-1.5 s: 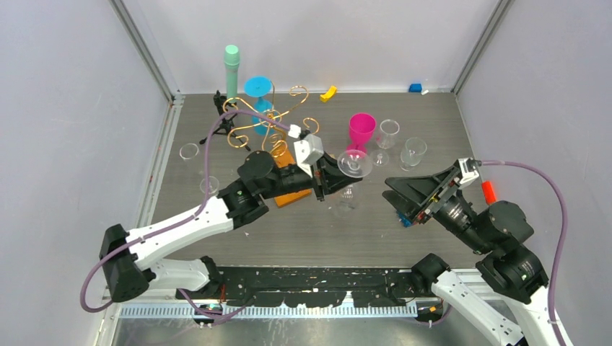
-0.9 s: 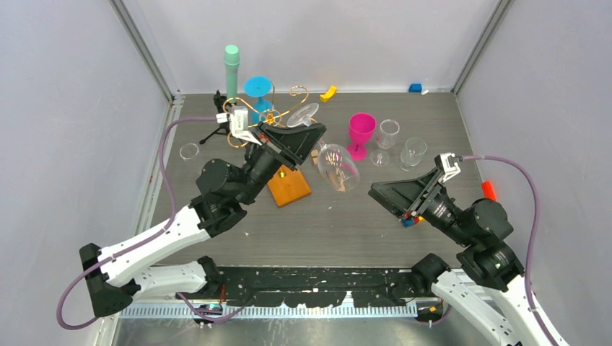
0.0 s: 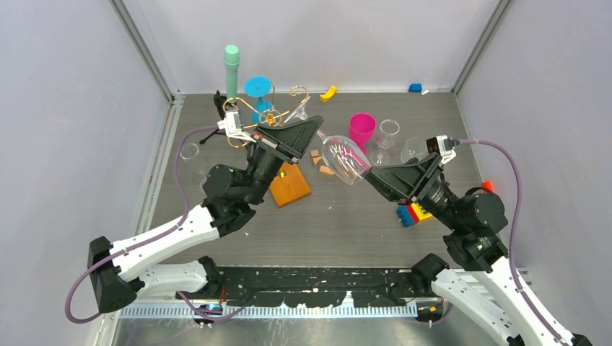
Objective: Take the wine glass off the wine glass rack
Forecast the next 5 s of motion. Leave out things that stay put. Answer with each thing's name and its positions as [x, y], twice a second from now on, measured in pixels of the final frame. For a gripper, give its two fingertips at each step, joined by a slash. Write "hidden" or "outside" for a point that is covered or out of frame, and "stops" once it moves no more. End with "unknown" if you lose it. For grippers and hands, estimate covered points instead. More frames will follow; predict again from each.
clear wine glass: [331, 146] [331, 142] [332, 137] [333, 133] [331, 127] [408, 99] [442, 108] [454, 139] [438, 158] stops
robot's left gripper: [319, 117]/[319, 117] [314, 114]/[314, 114] [312, 110]/[312, 110] [316, 110]/[316, 111] [319, 117]/[323, 130] [319, 143]/[331, 154] [303, 165]/[322, 180] [297, 178]/[315, 198] [295, 186]/[310, 207] stops
robot's right gripper: [370, 166]/[362, 169] [364, 153]/[358, 156] [363, 145]/[358, 148] [362, 142]/[360, 143] [361, 135]/[360, 136] [411, 104]/[412, 104] [431, 109]/[433, 109] [443, 138]/[445, 138] [431, 150]/[433, 150] [432, 148]/[434, 149] [430, 139]/[442, 146]

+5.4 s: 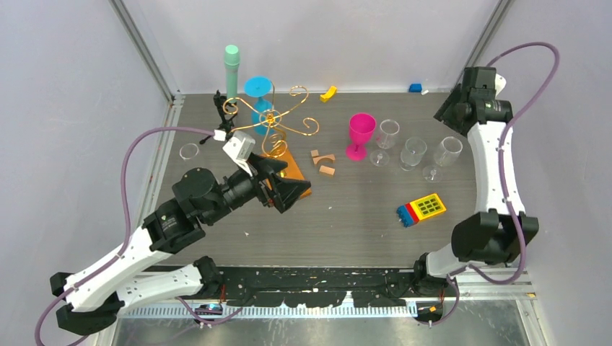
blue wine glass: [260, 105] hidden [260, 105] [260, 105] [259, 105] [257, 104] [249, 97] [254, 91] [264, 88] [261, 91] [247, 95]
robot's left gripper: [288, 164]/[310, 181] [278, 93]/[314, 107] [223, 69]/[253, 62] [238, 85]/[261, 73] [244, 89]/[261, 81] [251, 86]/[258, 81] [254, 79]/[255, 78] [251, 72]/[252, 71] [260, 69]/[260, 69] [261, 75]/[261, 75] [247, 79]/[247, 79]
robot's right gripper: [443, 119]/[458, 129] [434, 139]/[446, 149] [419, 164]/[427, 171] [413, 170]/[419, 176] stops

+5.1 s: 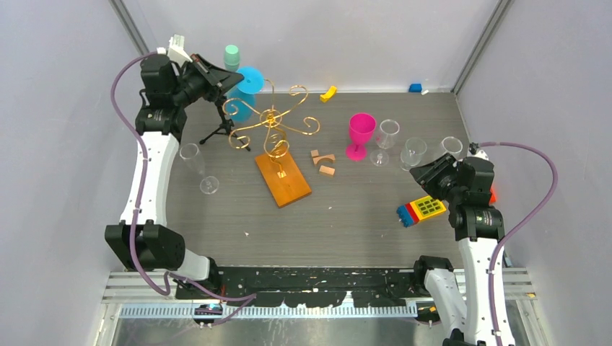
blue wine glass: [243, 96] [231, 76] [265, 72] [335, 104] [360, 124] [368, 131] [373, 130] [390, 132] [419, 155] [410, 175] [389, 182]
robot's left gripper: [241, 76]/[241, 76] [220, 60]/[220, 60] [248, 50]/[248, 50] [314, 87]/[314, 87] [335, 107]/[335, 106] [340, 110]/[340, 109] [346, 115]/[337, 104] [304, 135]/[293, 134] [244, 157]/[256, 168] [219, 185]/[242, 191] [207, 203]/[235, 206]
robot's right gripper: [413, 170]/[419, 176] [400, 167]/[411, 176] [392, 154]/[398, 159] [406, 150]/[400, 149] [406, 146]/[397, 148] [398, 145]/[385, 147] [396, 151]/[396, 151] [404, 132]/[404, 132] [418, 164]/[418, 164] [394, 174]/[394, 174] [380, 177]/[380, 177]

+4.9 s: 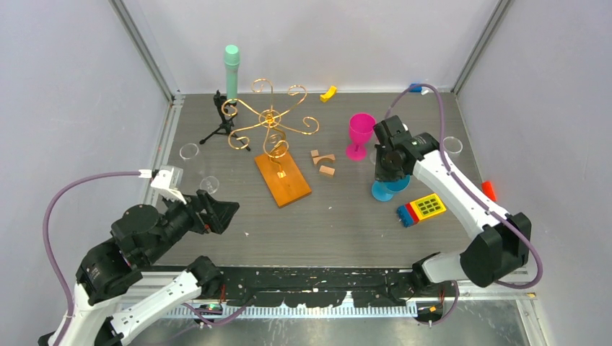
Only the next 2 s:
robot's left gripper: [213, 198]/[239, 202] [187, 210]/[218, 209] [175, 210]/[206, 208] [163, 211]/[194, 211] [146, 214]/[176, 215]
robot's right gripper: [382, 180]/[382, 180] [372, 171]/[381, 171] [374, 152]/[388, 154] [433, 165]/[461, 177] [473, 185]/[496, 203]

